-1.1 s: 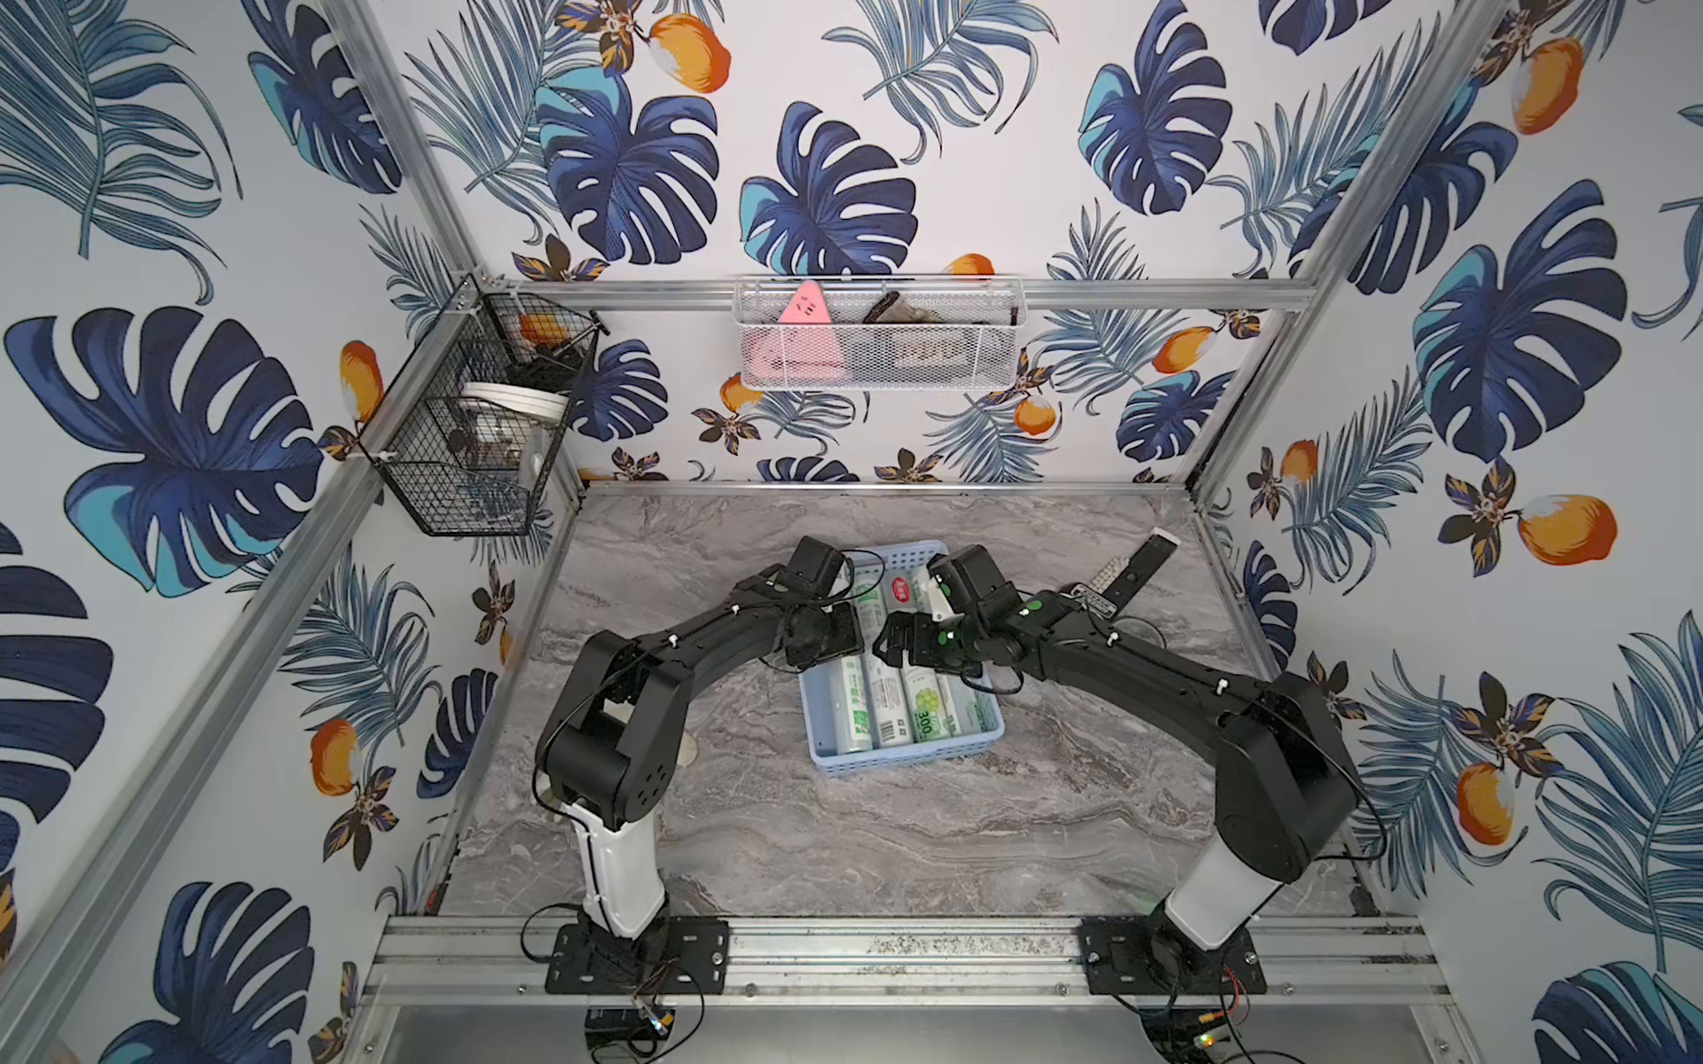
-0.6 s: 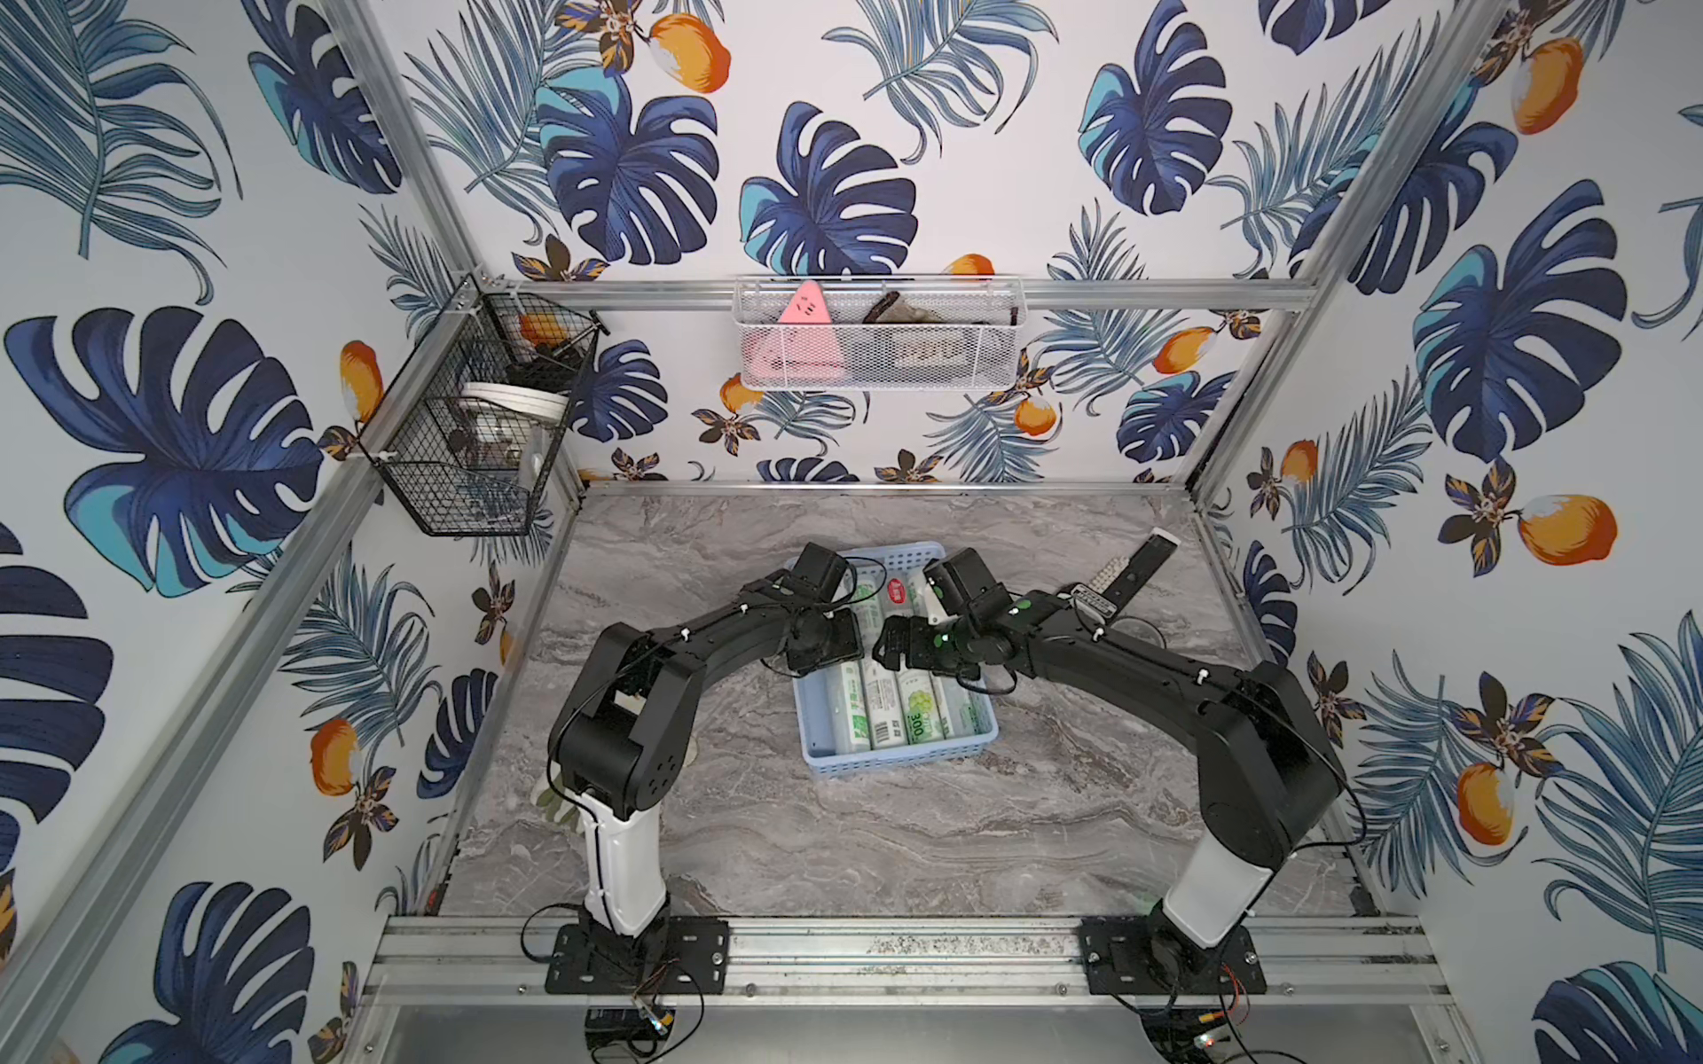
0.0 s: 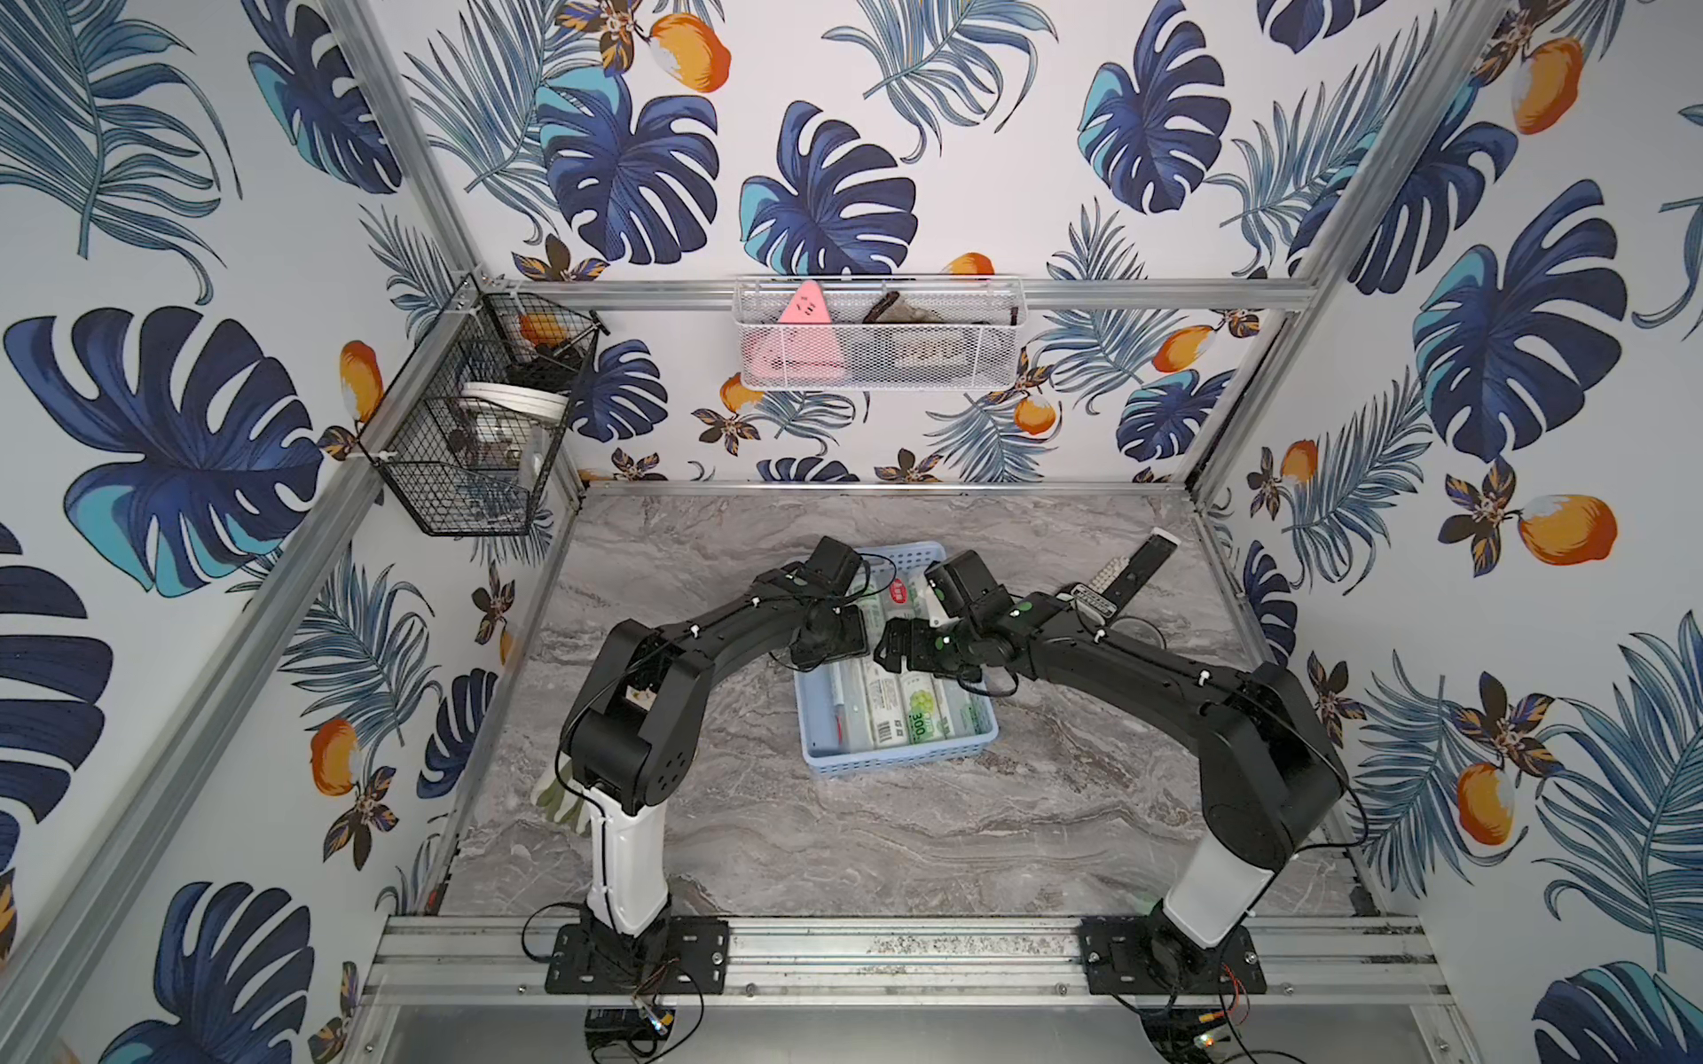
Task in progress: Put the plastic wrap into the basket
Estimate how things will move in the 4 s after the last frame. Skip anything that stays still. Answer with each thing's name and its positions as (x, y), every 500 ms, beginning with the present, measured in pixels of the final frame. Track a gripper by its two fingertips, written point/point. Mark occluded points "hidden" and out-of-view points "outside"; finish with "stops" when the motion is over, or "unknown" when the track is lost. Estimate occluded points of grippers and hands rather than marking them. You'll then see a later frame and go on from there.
robot's left gripper: (826, 654)/(862, 646) (823, 652)/(863, 644) (816, 628)/(864, 620) (759, 620)/(814, 613) (653, 642)/(728, 624) (646, 661)/(714, 655) (669, 650)/(736, 652) (652, 637)/(717, 631) (662, 642)/(726, 637)
robot's right gripper: (875, 656)/(930, 664) (878, 654)/(933, 662) (898, 641)/(955, 649) (982, 604)/(1052, 607) (1070, 624)/(1144, 628) (1076, 639)/(1145, 646) (1067, 645)/(1133, 649) (1069, 629)/(1133, 634) (1078, 631)/(1141, 641)

